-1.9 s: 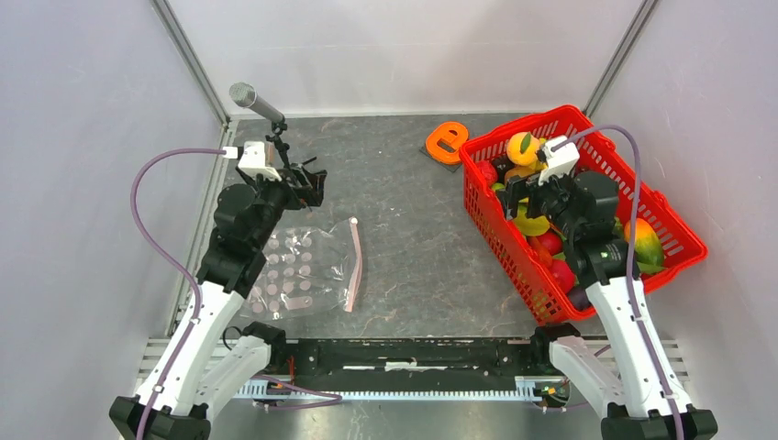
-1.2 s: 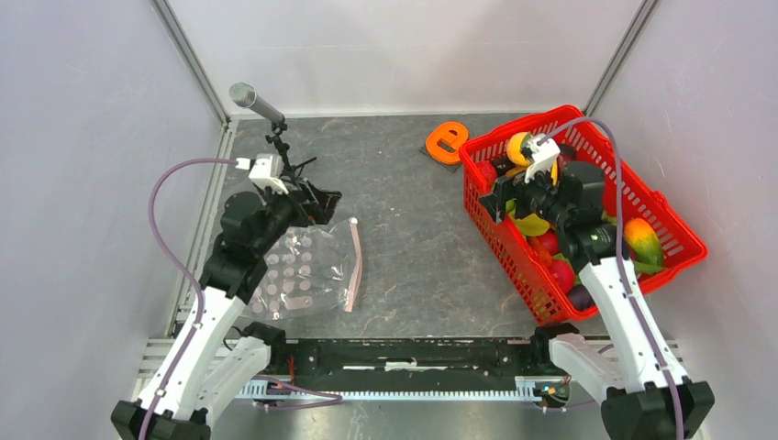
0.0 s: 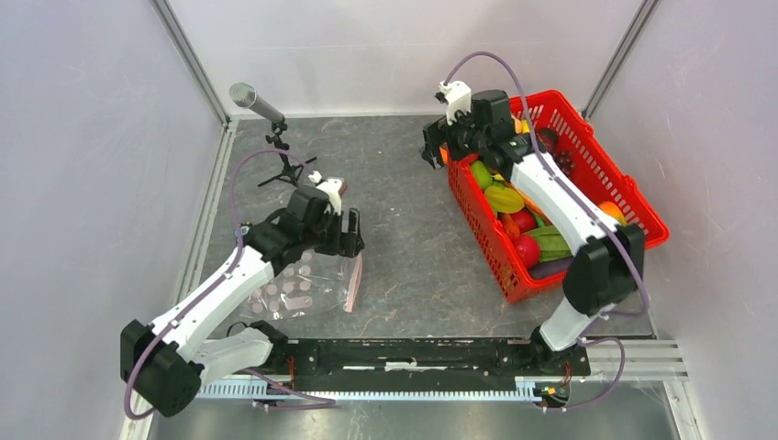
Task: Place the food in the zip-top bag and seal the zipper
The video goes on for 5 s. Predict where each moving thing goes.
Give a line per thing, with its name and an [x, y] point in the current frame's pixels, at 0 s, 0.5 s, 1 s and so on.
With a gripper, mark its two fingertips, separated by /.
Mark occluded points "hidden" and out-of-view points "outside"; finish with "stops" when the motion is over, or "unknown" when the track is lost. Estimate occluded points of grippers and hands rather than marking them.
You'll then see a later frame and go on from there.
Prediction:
clear zip-top bag with pink zipper: [301, 269] [301, 269] [301, 269] [299, 269] [297, 269] [292, 268] [308, 252] [326, 245] [336, 245] [343, 250] [346, 248]
robot's left gripper: [334, 240]/[362, 245] [342, 255]/[361, 262] [349, 260]/[360, 265] [348, 263]/[360, 268] [350, 263]/[357, 266] [346, 262]/[346, 262] [347, 245]/[347, 245] [366, 237]/[366, 237] [374, 237]/[374, 237] [372, 237]/[376, 239] [378, 240]/[392, 245]
robot's right gripper: [424, 154]/[450, 137] [449, 175]/[475, 157] [446, 183]/[467, 168] [447, 186]/[468, 171] [447, 188]/[470, 173] [447, 193]/[469, 179] [440, 203]/[458, 188] [401, 232]/[417, 220] [382, 240]/[395, 232] [388, 232]/[388, 232] [389, 229]/[389, 229]

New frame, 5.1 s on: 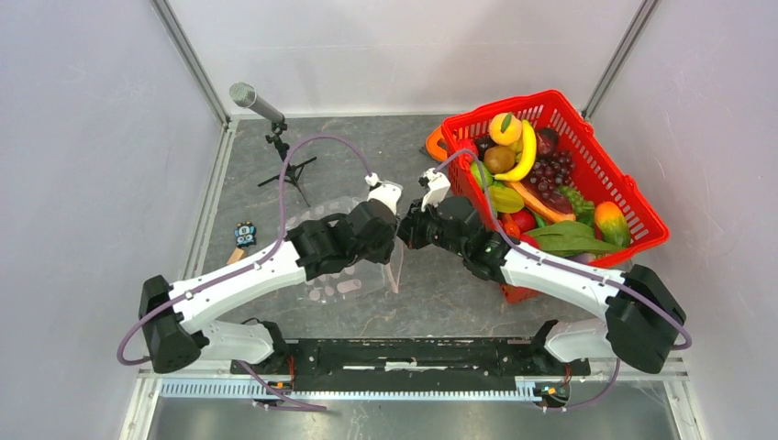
clear zip-top bag with pink zipper: [346, 248] [357, 232] stops
yellow-orange fruit with green leaf: [504, 129] [504, 129] [504, 129] [504, 129] [504, 129] [504, 129] [504, 129] [504, 129] [506, 131] [481, 160] [423, 219]
robot's left gripper: [378, 240]/[391, 246] [378, 241]/[382, 243] [351, 227]/[351, 227] [361, 235]/[361, 235] [367, 234]/[367, 234] [367, 236]/[367, 236] [368, 237]/[368, 237] [369, 238]/[369, 238] [368, 237]/[368, 237] [371, 238]/[371, 238] [376, 237]/[376, 237]
robot's right gripper: [392, 227]/[392, 227] [400, 224]/[400, 224] [416, 231]/[416, 231] [399, 231]/[405, 228] [419, 203]/[442, 191] [507, 143]/[534, 144] [495, 123]/[529, 122] [493, 128]/[524, 124] [496, 133]/[524, 129] [470, 157]/[494, 147] [410, 230]/[421, 210]

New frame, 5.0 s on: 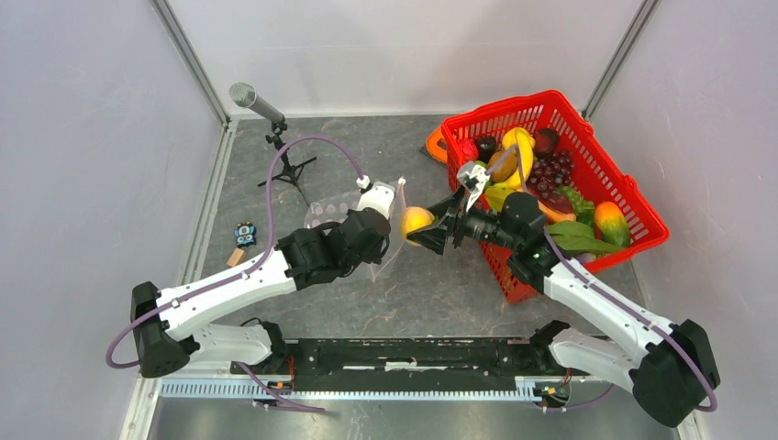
yellow-orange fruit with green leaf: [418, 224] [410, 233] [405, 231] [403, 230] [384, 241] [340, 259] stops
robot's left gripper: [376, 237]/[376, 237] [383, 239]/[383, 239] [384, 237]/[384, 237] [388, 239]/[388, 239] [385, 235]/[385, 235] [361, 218]/[361, 218] [370, 225]/[370, 225] [372, 229]/[372, 229] stops
robot's right gripper: [408, 233]/[419, 214] [397, 245]/[408, 224] [397, 243]/[411, 224] [394, 244]/[409, 221] [392, 242]/[410, 214] [409, 226]/[432, 195] [464, 176]/[504, 168] [520, 154]/[544, 156] [537, 165]/[559, 172] [537, 165]/[564, 176] [541, 169]/[546, 170]

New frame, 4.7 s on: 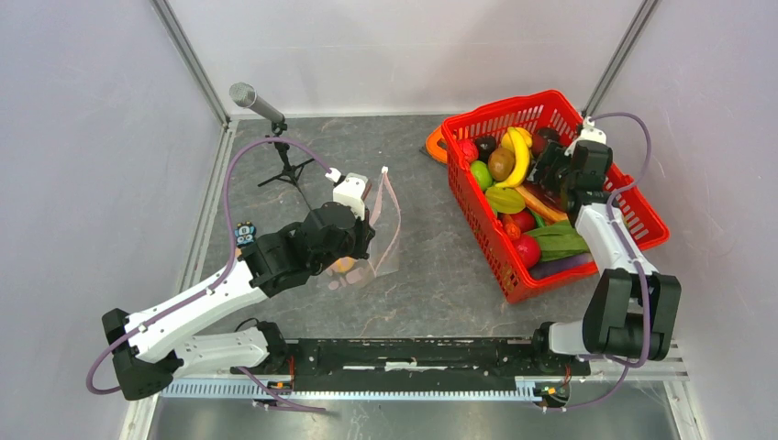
bunch of dark red grapes: [547, 173] [548, 173] [546, 176] [533, 182] [519, 189] [509, 193] [504, 192] [510, 190] [507, 183] [492, 177] [459, 199]
robot's right gripper: [533, 169]/[558, 177] [550, 167]/[551, 167] [554, 155]/[555, 155] [541, 154]/[542, 154] [527, 171]/[557, 169] [503, 184]/[534, 181] [505, 179]/[516, 178] [516, 177]/[516, 177] [520, 164]/[520, 164] [501, 167]/[501, 167] [470, 187]/[470, 187]

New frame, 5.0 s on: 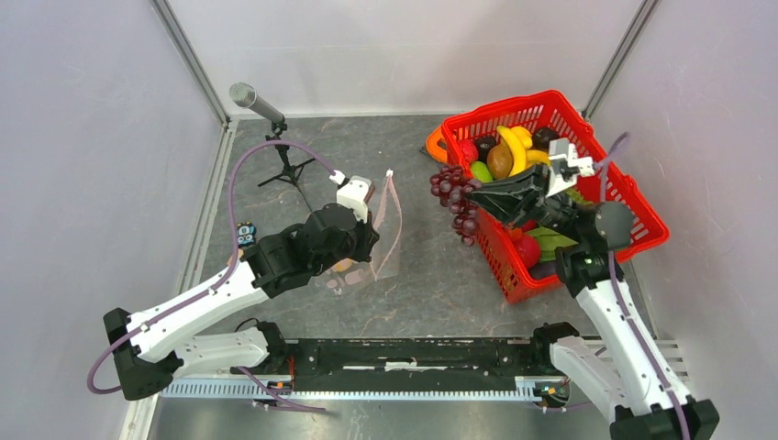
clear zip-top bag with pink zipper: [361, 239] [360, 239] [356, 242] [351, 244] [349, 247] [344, 263] [334, 273] [327, 277] stops
yellow-orange fruit with green leaf: [342, 260] [342, 260] [333, 265] [324, 270] [318, 274] [316, 282] [308, 285] hidden hidden hidden hidden
bunch of dark red grapes: [456, 201] [404, 208] [401, 220] [398, 232] [396, 246] [399, 252] [397, 272] [390, 285] stops
robot's left gripper: [377, 235]/[377, 235] [377, 234]/[377, 234] [377, 233]/[377, 233] [371, 230]/[371, 230] [368, 229]/[368, 229] [386, 240]/[386, 240] [387, 246]/[387, 246] [381, 263]/[381, 263] [375, 265]/[375, 265] stops
robot's right gripper: [465, 188]/[465, 188] [410, 196]/[410, 196] [398, 202]/[398, 202] [403, 211]/[403, 211] [396, 238]/[396, 238] [391, 236]/[391, 236] [389, 243]/[401, 233] [401, 272]/[417, 252] [393, 297]/[409, 269] [397, 281]/[416, 252] [390, 307]/[407, 279]

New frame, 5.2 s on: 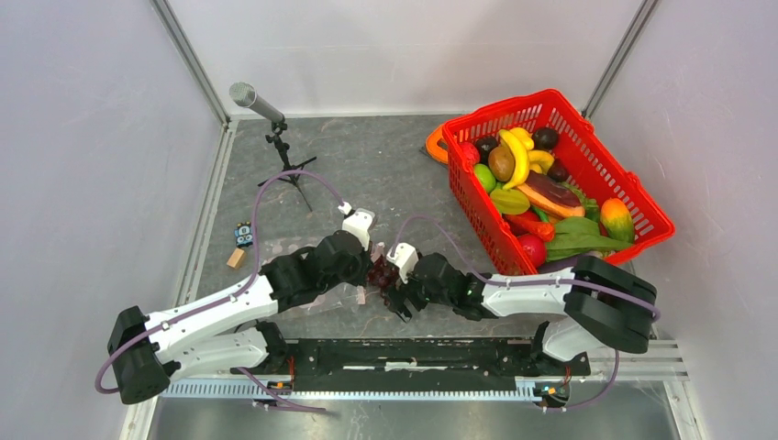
clear zip-top bag with pink zipper: [322, 276] [322, 276] [323, 277] [324, 277] [333, 275] [348, 269] [364, 260] [370, 256] [384, 242] [378, 248] [363, 243]
bunch of dark red grapes: [385, 278] [388, 280] [387, 275] [386, 269] [389, 262] [396, 254] [405, 244] [411, 239] [413, 232] [405, 233] [370, 250]
robot's left gripper: [371, 263]/[371, 263] [370, 264]/[370, 264] [371, 266]/[371, 266] [371, 266]/[371, 266] [379, 265]/[379, 265] [401, 250]/[401, 250] [416, 256]/[416, 256] [415, 259]/[415, 259] [407, 252]/[407, 252] [415, 246]/[415, 246] [377, 220]/[377, 220]
robot's right gripper: [389, 306]/[407, 280] [395, 289]/[396, 287] [386, 294]/[402, 276] [389, 285]/[394, 279] [389, 274]/[389, 274] [400, 280]/[400, 280] [413, 252]/[413, 251] [406, 243]/[407, 242] [414, 237]/[415, 236] [399, 235]/[409, 231] [405, 227]/[426, 211]

